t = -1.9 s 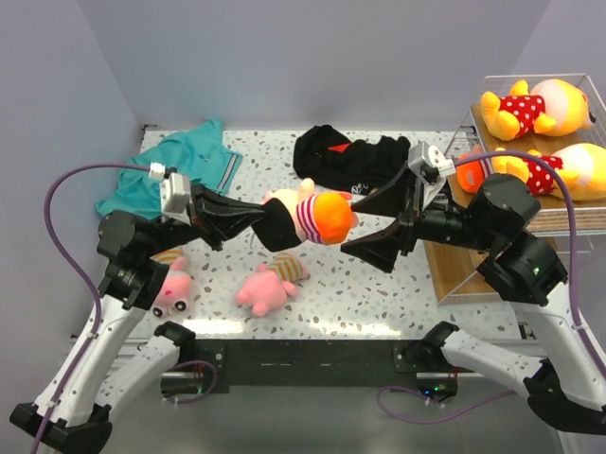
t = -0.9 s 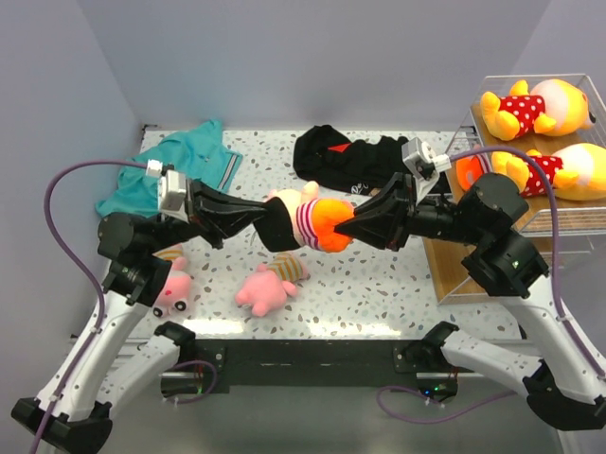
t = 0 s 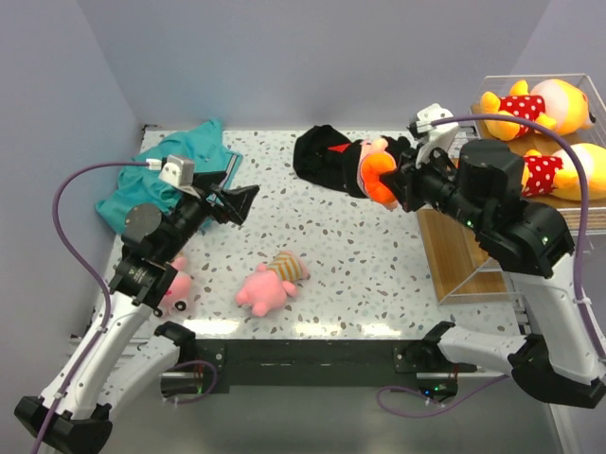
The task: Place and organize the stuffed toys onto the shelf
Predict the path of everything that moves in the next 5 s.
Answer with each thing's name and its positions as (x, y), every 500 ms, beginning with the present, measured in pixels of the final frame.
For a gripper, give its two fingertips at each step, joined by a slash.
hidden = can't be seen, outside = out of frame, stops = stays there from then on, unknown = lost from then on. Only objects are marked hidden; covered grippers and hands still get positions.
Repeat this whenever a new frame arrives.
black-haired doll with orange pants: (373, 172) (395, 172) (405, 171) hidden (354, 202) (335, 202) (328, 199) (313, 195) (299, 197) (309, 200) (325, 208)
robot's left gripper: (226, 172)/(256, 185) (219, 177)/(251, 186) (219, 179)/(252, 188) (237, 177)/(264, 190) (309, 176)/(322, 192) (322, 180)/(329, 189) (316, 181)/(316, 181) (300, 178)/(300, 178) (297, 183)/(297, 183) (300, 159)/(302, 164) (305, 180)/(316, 183)
robot's right gripper: (384, 174)/(384, 174) (402, 175)/(402, 175) (396, 180)/(396, 180) (395, 178)/(395, 178) (353, 196)/(353, 196) (335, 201)/(337, 200) (323, 216)/(350, 192) (325, 218)/(347, 182) (304, 217)/(310, 202) (320, 210)/(320, 209) (336, 220)/(337, 220)

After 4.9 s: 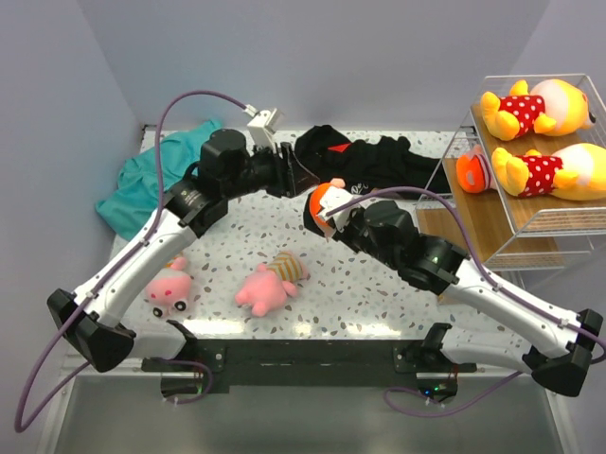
black-haired doll with orange pants: (325, 208) (325, 209) (328, 212) (346, 203) (402, 201) (437, 202) (468, 202) (480, 209) (492, 217) (503, 222) (511, 225)
robot's left gripper: (306, 175)/(317, 178) (301, 184)/(316, 188) (322, 199)/(331, 202) (331, 184)/(331, 184) (380, 184)/(380, 184) (421, 198)/(421, 198) (440, 189)/(440, 189) (456, 211)/(456, 211) (465, 216)/(465, 216) (485, 224)/(484, 224) (488, 226)/(488, 223)
robot's right gripper: (336, 220)/(336, 219) (336, 221)/(336, 220) (339, 223)/(339, 222) (343, 185)/(377, 159) (357, 169)/(393, 130) (402, 172)/(439, 127) (420, 180)/(458, 133) (433, 183)/(474, 138) (433, 185)/(474, 141) (438, 188)/(479, 144) (442, 193)/(484, 149)

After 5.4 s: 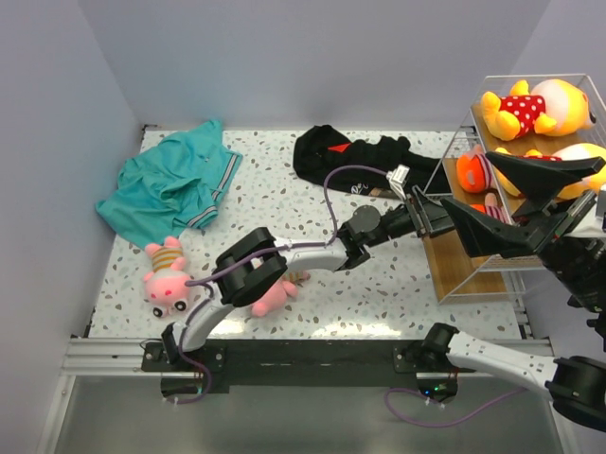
black-haired doll with orange pants: (505, 221) (503, 224) (511, 230) (520, 234) hidden hidden (522, 234) stops
pink plush with striped shirt: (271, 285) (271, 285) (271, 285) (271, 285) (271, 285) (269, 283) (266, 269) (269, 256) (276, 255) (299, 242) (338, 226)
robot's left gripper: (463, 221)/(468, 215) (457, 214)/(462, 212) (481, 216)/(484, 215) (403, 189)/(416, 185) (280, 224)/(303, 217) (277, 260)/(280, 260) (271, 239)/(271, 239) (265, 237)/(265, 237) (269, 240)/(269, 240) (269, 240)/(270, 242) (230, 204)/(256, 215)
robot's right gripper: (438, 191)/(481, 148) (418, 186)/(459, 146) (420, 187)/(461, 147) (422, 188)/(461, 148) (355, 200)/(390, 167) (316, 242)/(341, 220) (304, 255)/(320, 243) (295, 255)/(305, 245) (286, 253)/(297, 243) (285, 251)/(286, 251) (325, 220)/(325, 220)

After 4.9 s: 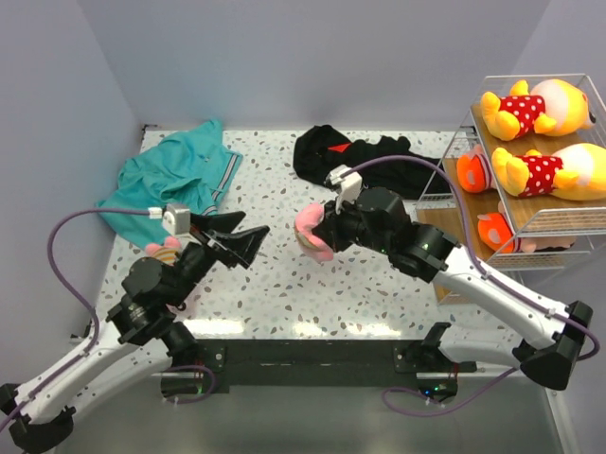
pink plush with striped shirt: (316, 232) (387, 215) (418, 215) (433, 220) (443, 220) (449, 219) stops
robot's left gripper: (244, 212)/(267, 225) (203, 206)/(236, 209) (199, 210)/(233, 213) (199, 210)/(234, 214) (203, 210)/(237, 215) (203, 210)/(237, 215) (202, 210)/(236, 216) (201, 211)/(235, 216) (198, 215)/(231, 213) (189, 260)/(215, 239) (158, 288)/(175, 258)
robot's right gripper: (315, 230)/(315, 229) (365, 216)/(365, 216) (393, 220)/(393, 220) (410, 231)/(410, 230) (426, 227)/(427, 226) (430, 225)/(432, 222) (428, 227)/(436, 216) (418, 223)/(429, 208) (419, 223)/(424, 215) (413, 223)/(421, 212) (381, 216)/(393, 202)

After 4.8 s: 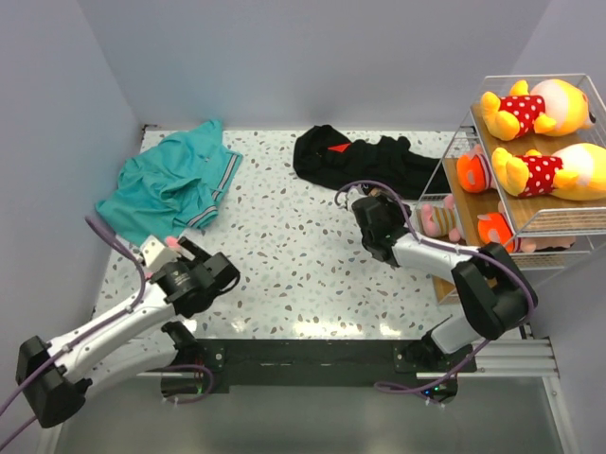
pink plush with striped shirt: (168, 277) (169, 273) (201, 257) (261, 239) (299, 229) (307, 250) (306, 260) (307, 265) (315, 261) (343, 249) (384, 239)
robot's left gripper: (171, 281)/(194, 254) (161, 280)/(173, 259) (195, 260)/(195, 260) (246, 246)/(247, 246) (280, 229)/(280, 230) (287, 248)/(287, 249) (286, 254)/(286, 254) (290, 259)/(290, 259) (285, 241)/(295, 254) (225, 194)/(265, 202) (202, 195)/(243, 199)
robot's right gripper: (396, 219)/(406, 205) (369, 206)/(385, 193) (369, 197)/(389, 188) (348, 207)/(366, 195) (338, 259)/(345, 230) (339, 275)/(339, 245) (340, 284)/(335, 253) (331, 295)/(323, 270) (324, 275)/(324, 275) (328, 245)/(328, 245) (362, 232)/(362, 232)

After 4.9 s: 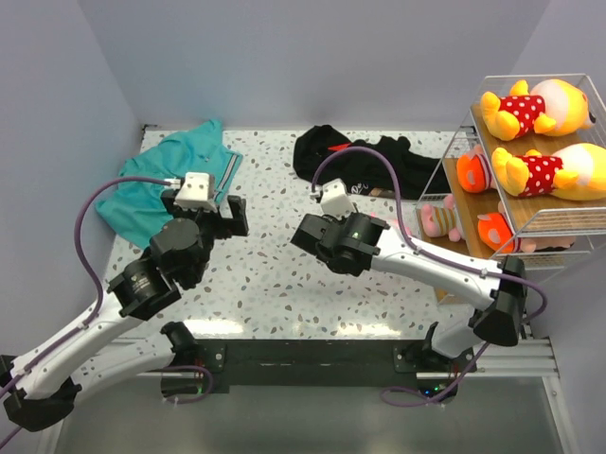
pink plush with striped shirt: (381, 238) (409, 242) (431, 251) (445, 259) (444, 267) (444, 269) (447, 270) (457, 273) stops
robot's left gripper: (202, 195)/(243, 199) (203, 197)/(244, 202) (197, 199)/(238, 204) (198, 198)/(238, 205) (193, 199)/(233, 205) (188, 202)/(229, 207) (189, 202)/(230, 207) (187, 202)/(228, 206) stops
robot's right gripper: (362, 232)/(362, 232) (406, 234)/(406, 234) (423, 240)/(423, 239) (422, 248)/(426, 245) (413, 252)/(426, 240) (393, 248)/(393, 248) (412, 263)/(412, 263) (432, 272)/(432, 272) (435, 272)/(435, 272) (426, 263)/(426, 263) (365, 242)/(368, 238)

